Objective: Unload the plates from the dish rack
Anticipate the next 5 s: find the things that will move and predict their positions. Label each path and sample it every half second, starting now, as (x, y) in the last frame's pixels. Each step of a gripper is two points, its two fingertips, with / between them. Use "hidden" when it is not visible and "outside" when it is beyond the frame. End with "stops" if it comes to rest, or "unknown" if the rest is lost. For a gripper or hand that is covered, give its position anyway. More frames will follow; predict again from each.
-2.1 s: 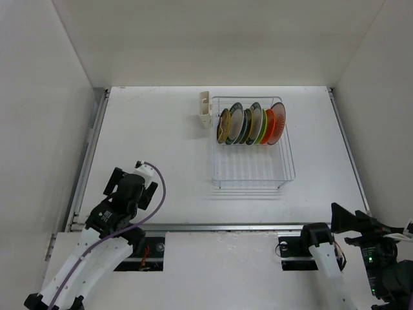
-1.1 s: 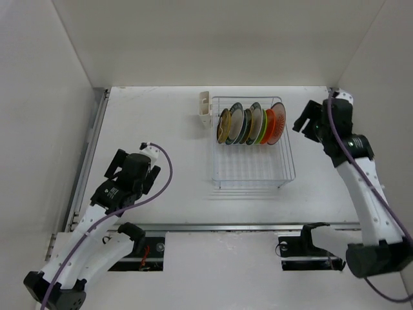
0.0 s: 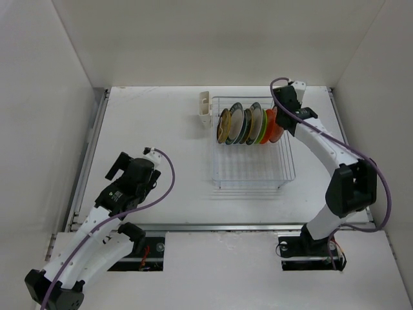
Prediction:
white plate with orange sunburst: (276, 123) (297, 89) (226, 139) (211, 151) (213, 159) (211, 164) (208, 164) (206, 163) (193, 160) (171, 154) (173, 152)
robot's left gripper: (115, 169)/(139, 181) (117, 167)/(141, 179) (130, 156)/(156, 168) (164, 155)/(185, 169) (176, 156)/(192, 166) (188, 160)/(189, 161) (186, 161)/(187, 162) (185, 161)/(187, 162) (173, 159)/(174, 159) (154, 158)/(155, 158) (156, 158)/(157, 157)
robot's right gripper: (288, 119)/(288, 119) (310, 94)/(310, 94) (234, 140)/(234, 140) (227, 151)/(227, 151) (229, 155)/(229, 155) (227, 159)/(227, 159) (224, 159)/(225, 158) (214, 153)/(226, 150) (217, 139)/(234, 137) (269, 98)/(285, 108) (277, 112)/(288, 118)

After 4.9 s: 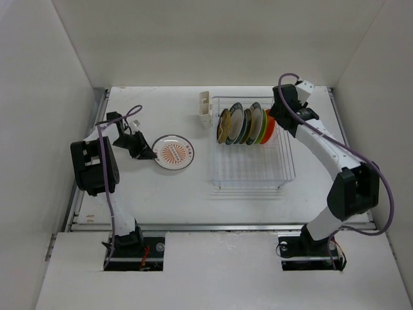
orange plate: (267, 127) (266, 126) (273, 117) (278, 99) (196, 143) (173, 166) (171, 177) (170, 192) (170, 196) stops
robot's left gripper: (156, 158)/(157, 157) (153, 164)/(161, 156) (146, 161)/(159, 151) (147, 149)/(163, 148) (151, 154)/(167, 158) (158, 167)/(159, 168) (154, 178)/(155, 178) (156, 194)/(157, 194) (153, 188)/(160, 189) (149, 180)/(160, 183) (148, 178)/(159, 181)
robot's right gripper: (277, 111)/(288, 117) (274, 122)/(277, 123) (286, 117)/(286, 117) (294, 102)/(294, 102) (204, 146)/(204, 146) (188, 157)/(188, 157) (185, 164)/(198, 159) (198, 152)/(213, 149) (205, 153)/(223, 151) (222, 139)/(243, 140) (229, 137)/(249, 139)

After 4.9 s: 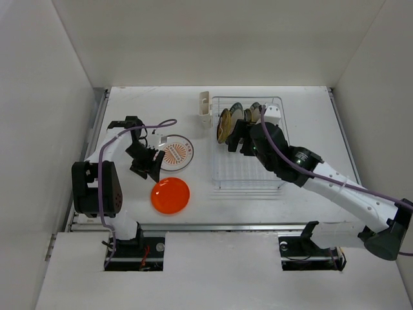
lime green plate: hidden (260, 127) (260, 127) (260, 127) (264, 122) (248, 120) (201, 158) (169, 190) (168, 197) stops
robot's left gripper: (148, 178)/(159, 181) (143, 173)/(154, 176) (129, 157)/(145, 162) (130, 160)/(146, 163) (129, 160)/(145, 164) (128, 160)/(144, 163) (105, 161)/(128, 159) (104, 164)/(127, 161) (107, 163)/(130, 161) stops
robot's right gripper: (229, 137)/(249, 139) (241, 123)/(262, 127) (267, 106)/(275, 109) (261, 116)/(270, 119) (268, 122)/(269, 123) (293, 96)/(294, 96) (190, 167)/(191, 166) (172, 183)/(173, 182) (172, 189)/(182, 180) (172, 188)/(183, 179) (233, 103)/(253, 106)

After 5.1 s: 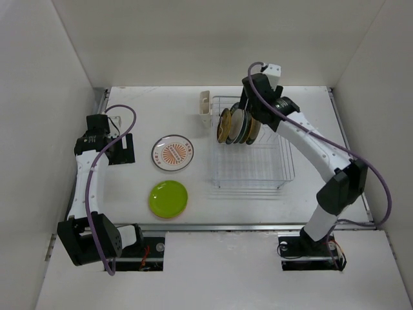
white plate with teal rim: (254, 123) (254, 123) (254, 122) hidden (184, 127) (168, 145) (169, 149) (168, 154) stops
robot's left gripper: (109, 163)/(131, 161) (109, 163)/(131, 161) (109, 163)/(131, 162) (109, 163)/(132, 161) (98, 165)/(122, 160) (99, 167)/(123, 162) (101, 167)/(125, 162) stops
robot's right gripper: (247, 101)/(265, 105) (262, 119)/(263, 119) (269, 114)/(269, 114) (269, 96)/(269, 96) (190, 127)/(190, 127) (185, 132)/(185, 132) (183, 144)/(190, 144) (183, 145)/(195, 143) (242, 91)/(257, 93) (255, 121)/(264, 123) (259, 120)/(267, 122)

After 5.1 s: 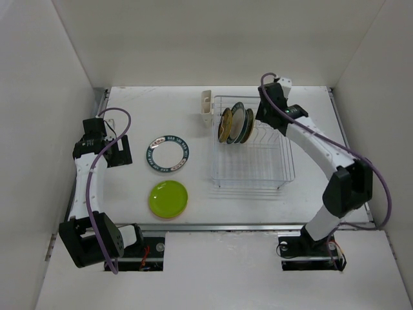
yellow patterned plate: (247, 126) (247, 126) (248, 125) (256, 112) (233, 120) (178, 172) (168, 195) (163, 203) stops
robot's right gripper: (262, 114)/(270, 116) (252, 119)/(260, 120) (252, 124)/(254, 125) (275, 105)/(275, 105) (239, 122)/(239, 122) (183, 170)/(183, 170) (170, 190)/(182, 183) (175, 169)/(194, 160) (248, 110)/(257, 112) (246, 119)/(253, 121) (251, 127)/(251, 127)

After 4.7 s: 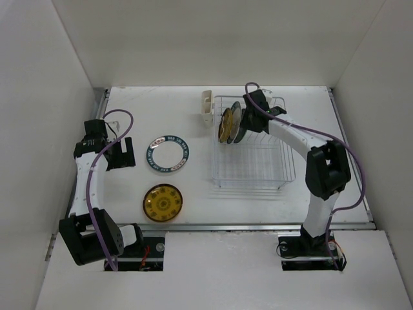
blue-green patterned plate: (241, 126) (252, 116) (227, 114) (163, 196) (162, 202) stops
white plate with teal rim: (234, 123) (237, 123) (237, 123) (237, 123) (237, 123) (237, 123) (237, 123) (238, 122) (239, 121) hidden (164, 147)
robot's left gripper: (110, 168)/(133, 165) (110, 168)/(133, 165) (110, 168)/(133, 165) (106, 168)/(129, 164) (105, 168)/(129, 164) (106, 168)/(129, 164) (106, 168)/(129, 164) (106, 169)/(129, 164) (106, 169)/(129, 165) (106, 169)/(129, 165) (97, 170)/(122, 164)
robot's right gripper: (245, 126)/(251, 127) (261, 115)/(261, 115) (238, 117)/(239, 117) (171, 189)/(171, 188) (161, 200)/(172, 189) (171, 192)/(185, 178) (226, 112)/(245, 115) (247, 114)/(253, 116) (251, 116)/(251, 116) (258, 94)/(258, 94) (179, 132)/(179, 132)

